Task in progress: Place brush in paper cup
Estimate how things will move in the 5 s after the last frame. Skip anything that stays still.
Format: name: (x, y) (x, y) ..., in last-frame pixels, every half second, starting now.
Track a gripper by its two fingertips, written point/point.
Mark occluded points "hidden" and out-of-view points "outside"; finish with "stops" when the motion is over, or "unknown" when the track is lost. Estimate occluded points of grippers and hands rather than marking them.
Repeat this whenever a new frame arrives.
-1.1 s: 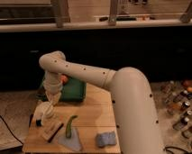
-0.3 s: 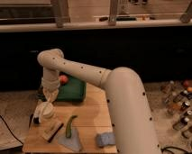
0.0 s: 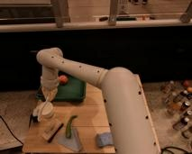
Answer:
white dish brush with black bristles: (41, 109) (40, 108) (39, 108) (41, 108) (55, 99) (61, 96) stops
white paper cup: (47, 111) (47, 111) (47, 111) (47, 111) (49, 111) (55, 111) stops
robot's right gripper: (49, 103)/(48, 102) (47, 102)/(46, 102) (50, 104)/(43, 101) (57, 105)/(39, 98) (58, 106)/(39, 98) stops

